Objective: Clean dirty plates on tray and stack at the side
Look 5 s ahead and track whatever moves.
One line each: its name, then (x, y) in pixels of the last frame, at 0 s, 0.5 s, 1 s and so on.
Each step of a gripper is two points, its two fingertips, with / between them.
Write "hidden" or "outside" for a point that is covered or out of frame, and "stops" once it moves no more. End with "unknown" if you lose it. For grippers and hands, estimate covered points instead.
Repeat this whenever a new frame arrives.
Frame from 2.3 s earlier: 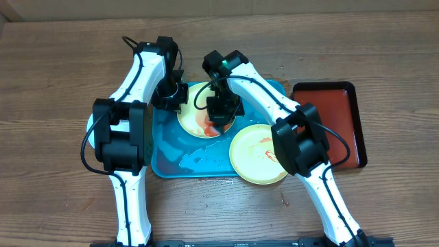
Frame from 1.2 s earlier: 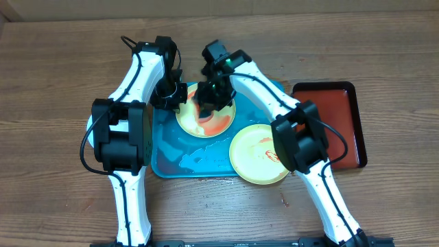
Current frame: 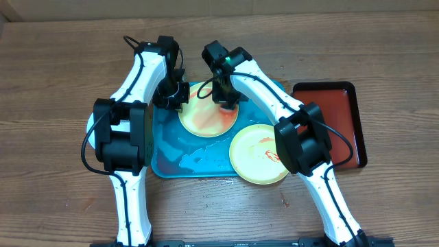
yellow plate: (209, 110) (208, 110) (208, 110) (207, 110) (207, 109) (205, 107) (189, 98) (164, 102) (154, 87) (157, 83) (165, 84)
pink and green sponge: (228, 105) (225, 104) (222, 103) (217, 102) (221, 100) (236, 92) (290, 70) (301, 70) stops
robot's left gripper: (180, 111)/(180, 111) (180, 111)/(180, 111) (180, 111)/(180, 111) (180, 110)/(180, 110) (180, 110)/(180, 110) (179, 105)/(179, 105) (158, 95)/(158, 95) (141, 97)/(141, 97) (139, 86)/(139, 86) (143, 79)/(143, 79) (146, 78)/(146, 78)
robot's right gripper: (230, 99)/(230, 99) (209, 107)/(210, 107) (226, 114)/(226, 114) (215, 101)/(215, 101) (205, 131)/(205, 131) (239, 87)/(239, 87) (295, 73)/(296, 73) (303, 72)/(303, 72) stops

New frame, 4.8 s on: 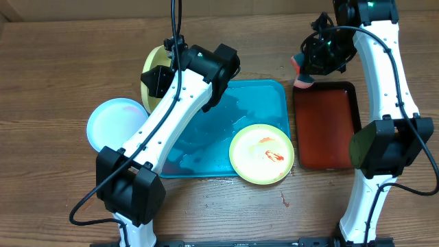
yellow plate: (158, 81) (174, 88) (150, 91) (114, 113) (111, 121) (117, 126) stops
robot's left gripper: (143, 79)/(143, 79) (154, 85)/(154, 85) (114, 95)/(114, 95) (84, 135)/(84, 135) (96, 139)/(96, 138) (92, 146)/(92, 146) (104, 136)/(115, 129) (186, 114)/(199, 113) (226, 126)/(240, 130) (226, 138)/(239, 142) (230, 143)/(238, 146)

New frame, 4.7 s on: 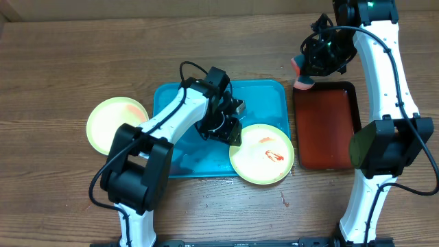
yellow plate: (261, 154) (261, 154) (253, 142) (234, 128) (212, 116) (213, 115) (214, 115) (215, 116) (217, 119) (219, 120) (219, 115)
pink and green sponge: (302, 72) (302, 72) (302, 72) (293, 71) (273, 73) (242, 91) (231, 109) (230, 115) (222, 124) (226, 125) (226, 106)
robot's left gripper: (227, 141)/(240, 144) (231, 143)/(238, 145) (232, 140)/(232, 140) (190, 116)/(190, 116) (184, 118)/(184, 118) (185, 118)/(185, 117) (186, 118)/(186, 118) (187, 119)/(188, 119) (188, 120)/(188, 119) (191, 119)/(191, 119) (191, 119)/(191, 119)
robot's right gripper: (303, 74)/(303, 74) (303, 74)/(303, 74) (303, 74)/(303, 74) (295, 72)/(295, 72) (274, 72)/(274, 72) (234, 88)/(234, 88) (234, 107)/(234, 107) (231, 106)/(231, 106) (215, 117)/(215, 117) (230, 124)/(230, 124) (229, 99)/(229, 99)

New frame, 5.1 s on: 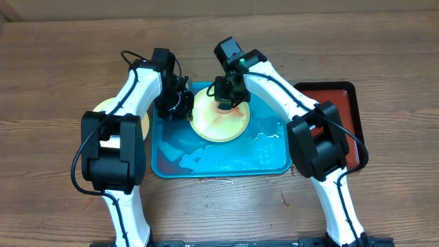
pink and green sponge: (224, 103) (211, 122) (232, 119) (240, 114) (238, 110) (235, 105) (225, 104) (207, 109) (211, 109) (227, 114) (217, 119)
robot's right gripper: (224, 101)/(224, 101) (210, 123)/(210, 123) (239, 127)/(239, 127) (249, 106)/(250, 106) (241, 101)/(241, 101) (235, 102)/(235, 102) (221, 98)/(221, 98) (201, 110)/(201, 110) (217, 103)/(217, 103) (248, 105)/(248, 105) (216, 121)/(216, 121)

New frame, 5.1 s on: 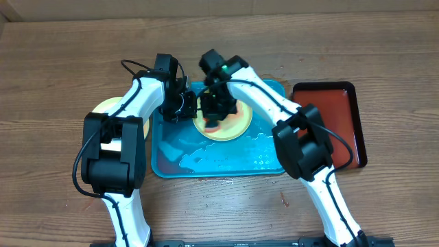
yellow plate: (222, 113) (222, 113) (224, 113) (224, 116) (223, 116) (223, 115) (216, 113) (208, 107) (197, 105) (187, 86) (187, 82)
pink and green sponge: (211, 120) (217, 105) (231, 104) (227, 115) (214, 113) (231, 101) (265, 82) (302, 72) (312, 69) stops
robot's left gripper: (196, 117)/(196, 117) (195, 117)/(196, 117) (197, 117)/(197, 117) (197, 118)/(197, 118) (197, 118)/(197, 118) (197, 118)/(197, 118) (192, 120)/(192, 120) (176, 100)/(176, 100) (174, 98)/(174, 98) (169, 84)/(169, 84) (170, 81)/(170, 81)
robot's right gripper: (211, 119)/(211, 119) (220, 99)/(220, 99) (246, 104)/(246, 104) (241, 119)/(241, 119) (211, 110)/(211, 110) (232, 100)/(232, 100) (261, 75)/(261, 75) (311, 71)/(311, 71) (316, 69)/(316, 69) stops

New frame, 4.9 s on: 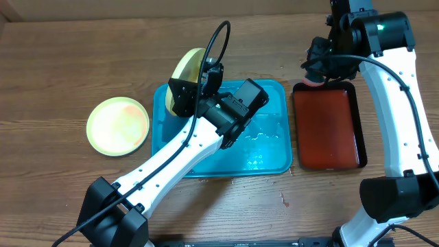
yellow plate: (118, 126) (118, 126) (118, 126) (118, 126) (118, 126) (120, 125) (122, 114) (122, 108) stops
yellow plate: (187, 82) (189, 82) (185, 97) (147, 108) (103, 114) (116, 121) (121, 113) (122, 107) stops
pink and green sponge: (313, 69) (313, 70) (313, 70) (313, 70) (313, 70) (313, 70) (315, 73) (320, 87) (325, 106) (330, 123) (329, 125)
robot's left gripper: (170, 81)/(170, 81) (171, 81)/(171, 81) (168, 96)/(168, 96) (110, 106)/(110, 106) (80, 134)/(80, 134) (93, 146)/(99, 140) (102, 128)/(114, 120) (98, 129)/(111, 122) (143, 93)/(162, 91) (162, 85)/(194, 89) (162, 86)/(194, 89)
robot's right gripper: (316, 69)/(316, 69) (317, 70)/(317, 70) (316, 70)/(317, 70) (317, 70)/(317, 70) (316, 70)/(317, 70) (316, 70)/(317, 70) (320, 74)/(320, 74) (322, 75)/(322, 75) (342, 92)/(342, 92) (331, 124)/(331, 124) (318, 115)/(352, 118)

